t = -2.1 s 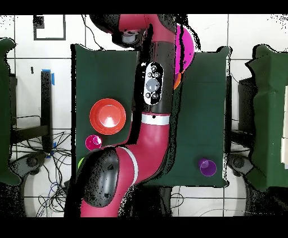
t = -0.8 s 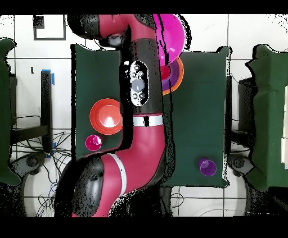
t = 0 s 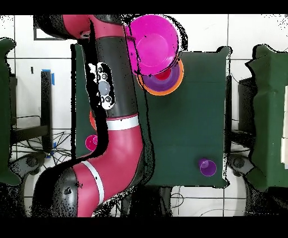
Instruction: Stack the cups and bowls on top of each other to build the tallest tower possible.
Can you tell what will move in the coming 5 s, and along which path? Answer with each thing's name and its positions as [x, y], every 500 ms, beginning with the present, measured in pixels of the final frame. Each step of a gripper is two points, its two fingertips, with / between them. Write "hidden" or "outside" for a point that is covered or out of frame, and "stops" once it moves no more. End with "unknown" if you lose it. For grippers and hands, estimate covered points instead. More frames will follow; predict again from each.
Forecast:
large magenta bowl: [152, 45] [153, 39] [158, 38] [158, 40] [151, 42] [150, 42] [158, 40] [169, 40] [171, 43] [169, 48] [165, 52]
gripper: [131, 39]/[132, 39] [130, 33]/[131, 33] [135, 30]/[136, 30] [138, 34]/[138, 34] [130, 38]/[130, 38] [127, 39]/[127, 39] [133, 39]/[133, 39] [143, 40]/[143, 39] [147, 44]/[147, 44] [147, 51]/[148, 51] [144, 56]/[144, 56]

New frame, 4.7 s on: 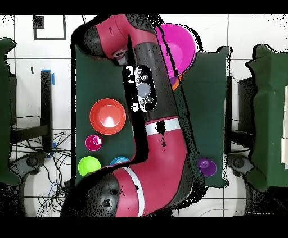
large magenta bowl: [168, 51] [163, 52] [160, 53] [165, 50] [170, 51] [170, 53] [165, 55] [163, 56] [167, 57] [171, 57] [169, 59]
gripper: [146, 54]/[146, 54] [141, 57]/[141, 57] [138, 57]/[139, 57] [142, 52]/[142, 52] [149, 53]/[149, 53] [150, 56]/[150, 56] [144, 58]/[144, 58] [142, 59]/[142, 59] [147, 59]/[147, 59] [151, 60]/[151, 60] [150, 62]/[150, 62]

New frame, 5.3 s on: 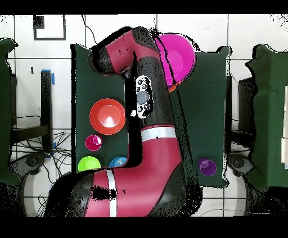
large magenta bowl: [168, 60] [167, 60] [168, 61] [168, 62] [167, 62] [164, 63] [162, 63] [161, 63] [161, 63] [161, 63] [163, 62]
gripper: [149, 64]/[149, 64] [148, 65]/[148, 65] [148, 66]/[148, 65] [149, 66]/[149, 66] [146, 67]/[146, 67] [144, 67]/[144, 67] [141, 67]/[142, 67] [141, 67]/[142, 67] [141, 67]/[142, 67] [142, 67]/[142, 66] [145, 65]/[145, 65]

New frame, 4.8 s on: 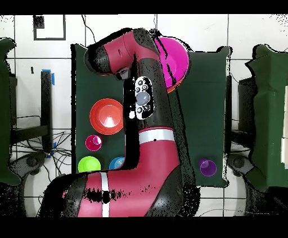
gripper: [143, 66]/[143, 65] [145, 64]/[145, 64] [145, 64]/[145, 64] [145, 64]/[145, 64] [145, 64]/[145, 64] [144, 65]/[146, 64] [141, 67]/[149, 62] [141, 67]/[149, 62] [141, 66]/[149, 61] [139, 63]/[147, 58] [138, 59]/[147, 54]

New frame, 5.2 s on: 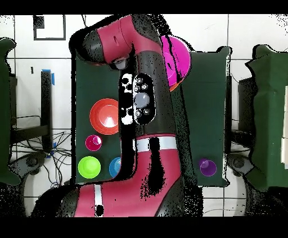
gripper: [137, 56]/[146, 51] [133, 55]/[142, 50] [124, 54]/[134, 50] [107, 54]/[116, 49] [87, 55]/[96, 50] [82, 61]/[91, 56] [78, 63]/[87, 58] [81, 68]/[90, 63] [87, 76]/[96, 71] [94, 82]/[103, 77] [97, 93]/[106, 88]

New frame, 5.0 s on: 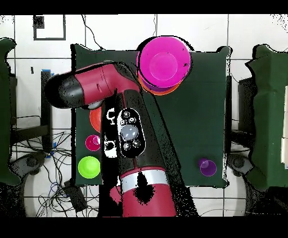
gripper: [97, 90]/[106, 86] [94, 105]/[102, 100] [86, 123]/[93, 118] [86, 133]/[94, 129] [89, 137]/[96, 133] [91, 139]/[98, 135] [93, 142]/[100, 138] [95, 144]/[102, 140] [96, 146]/[102, 143] [98, 150]/[105, 146] [100, 149]/[106, 146]

